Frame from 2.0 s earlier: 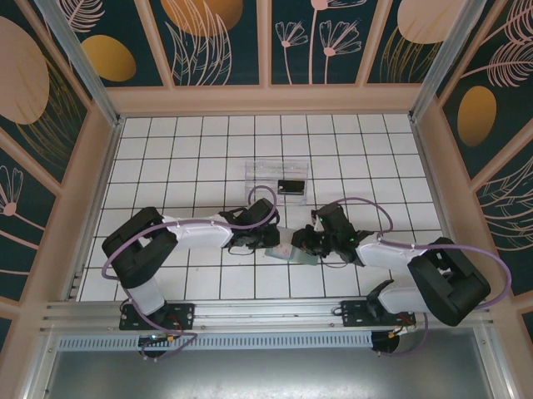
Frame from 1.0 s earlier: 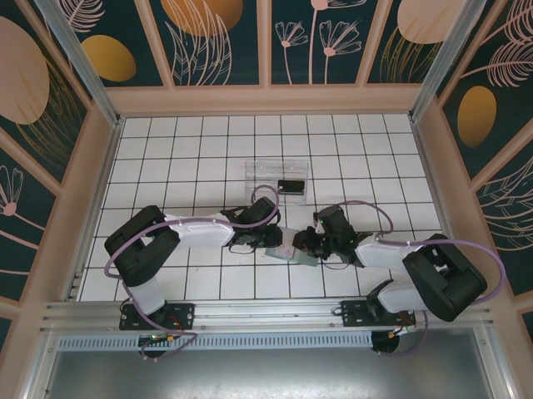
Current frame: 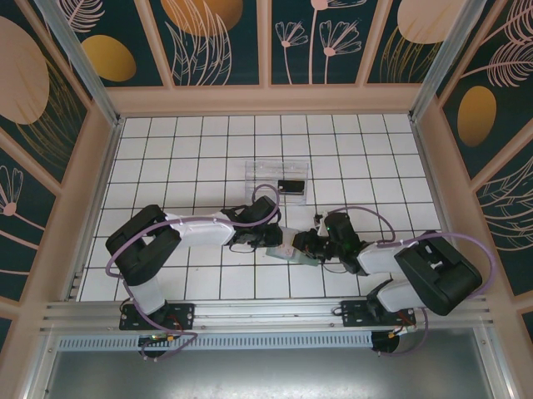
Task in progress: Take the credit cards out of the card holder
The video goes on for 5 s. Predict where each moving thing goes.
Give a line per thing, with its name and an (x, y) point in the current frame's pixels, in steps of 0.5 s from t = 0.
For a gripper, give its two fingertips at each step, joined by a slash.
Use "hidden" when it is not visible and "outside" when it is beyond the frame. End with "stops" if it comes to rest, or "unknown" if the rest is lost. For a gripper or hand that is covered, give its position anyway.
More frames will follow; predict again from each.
robot's left gripper: (269, 236)/(273, 236) (269, 236)/(274, 236) (269, 236)/(274, 236) (269, 236)/(274, 236) (269, 236)/(274, 236) (268, 236)/(273, 235) (266, 235)/(271, 235) (262, 236)/(269, 236) (260, 236)/(269, 236) stops
robot's right gripper: (290, 242)/(292, 244) (291, 241)/(293, 242) (292, 240)/(294, 241) (295, 245)/(297, 246) (294, 244)/(296, 245) (295, 244)/(295, 244) (300, 246)/(300, 246) (296, 244)/(296, 244) stops

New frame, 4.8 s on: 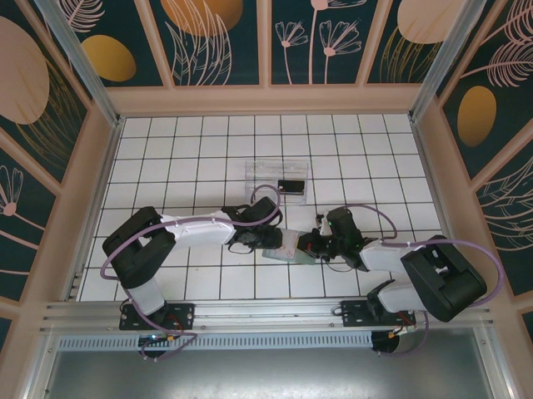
pale pink patterned card: (286, 244) (286, 244) (286, 244) (286, 244) (288, 245) (290, 245) (291, 244) (297, 243) (309, 234) (314, 204) (304, 184)
robot's left gripper: (258, 236)/(271, 236) (258, 236)/(271, 237) (258, 237)/(270, 237) (257, 236)/(270, 237) (257, 236)/(270, 238) (257, 236)/(270, 238) (257, 236)/(270, 238) (257, 236)/(270, 238) (255, 234)/(268, 236) (250, 219)/(265, 220) (235, 222)/(249, 221)
robot's right gripper: (295, 245)/(295, 245) (295, 245)/(295, 245) (295, 245)/(295, 245) (295, 245)/(295, 245) (297, 245)/(297, 245) (299, 243)/(302, 245) (294, 242)/(297, 244) (299, 242)/(299, 242) (315, 234)/(315, 234) (318, 200)/(318, 200) (311, 178)/(312, 178)

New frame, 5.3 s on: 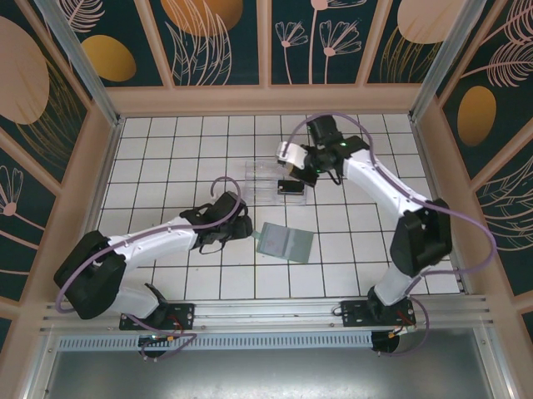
pale pink patterned card: (290, 172) (269, 174) (266, 178) (266, 183) stops
robot's left gripper: (224, 224)/(239, 222) (212, 236)/(226, 232) (211, 235)/(226, 231) (210, 235)/(225, 231) (210, 236)/(224, 232) (210, 236)/(224, 231) (217, 227)/(231, 223) (221, 219)/(234, 214) stops
robot's right gripper: (290, 171)/(290, 171) (259, 175)/(259, 175) (261, 178)/(261, 178) (262, 184)/(262, 184) (260, 183)/(260, 178) (261, 171)/(261, 165) (268, 182)/(274, 177) (269, 233)/(281, 229) (269, 238)/(283, 234) (267, 238)/(282, 234) (277, 241)/(292, 237)

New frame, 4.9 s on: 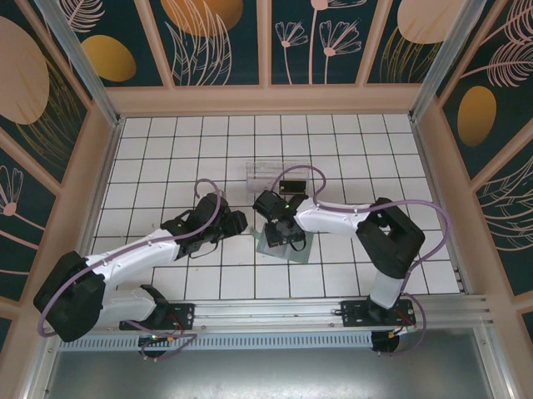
robot's left gripper: (223, 221)/(236, 216) (233, 216)/(244, 213) (239, 215)/(249, 212) (239, 215)/(249, 212) (249, 218)/(258, 216) (261, 228)/(263, 228) (260, 233)/(261, 232) (260, 233)/(261, 233) (267, 237)/(269, 237) (259, 231)/(260, 231) (239, 239)/(240, 239)
robot's right gripper: (274, 240)/(288, 236) (291, 244)/(306, 241) (277, 233)/(296, 235) (274, 234)/(291, 237) (283, 237)/(287, 237) (286, 237)/(288, 237) (284, 235)/(286, 235) (279, 237)/(281, 237) (279, 235)/(286, 235) (272, 233)/(280, 233) (263, 241)/(273, 239)

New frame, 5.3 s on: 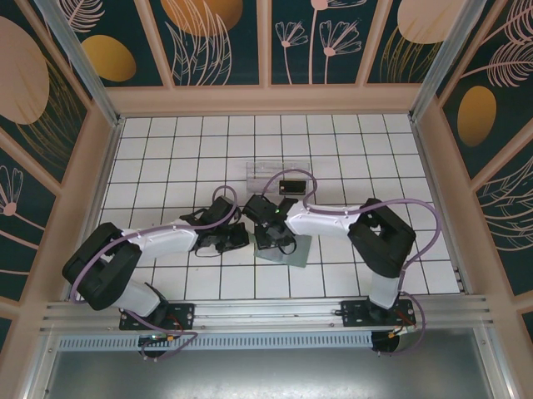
robot's left gripper: (239, 238)/(240, 238) (238, 236)/(239, 235) (240, 230)/(241, 229) (260, 232)/(261, 232) (271, 233)/(271, 233) (286, 235)/(287, 235) (278, 232)/(281, 232) (255, 237)/(261, 237) stops
robot's right gripper: (263, 243)/(275, 240) (268, 242)/(272, 241) (274, 240)/(277, 239) (283, 243)/(286, 242) (286, 240)/(291, 240) (304, 223)/(311, 224) (299, 228)/(307, 230) (280, 241)/(287, 243) (278, 242)/(284, 245) stops

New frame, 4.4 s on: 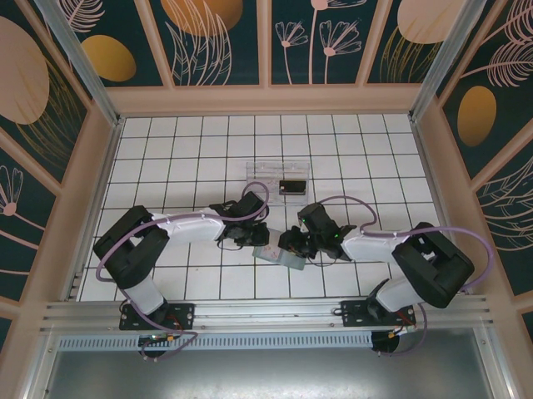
second pale pink patterned card: (272, 245) (272, 245) (272, 245) (272, 245) (272, 245) (279, 244) (283, 245) (298, 228) (292, 204) (280, 189) (271, 184)
robot's left gripper: (255, 236)/(259, 236) (257, 237)/(259, 237) (258, 237)/(260, 237) (258, 237)/(261, 237) (258, 237)/(261, 237) (257, 237)/(261, 237) (256, 237)/(260, 237) (251, 242)/(255, 242) (244, 238)/(248, 238) (230, 248)/(234, 247) (229, 246)/(233, 245)
robot's right gripper: (278, 245)/(283, 247) (277, 245)/(281, 247) (278, 244)/(281, 245) (276, 244)/(279, 245) (273, 243)/(276, 245) (279, 241)/(281, 243) (284, 245)/(285, 245) (302, 230)/(302, 230) (291, 197)/(291, 197) (275, 178)/(275, 178) (263, 182)/(263, 182)

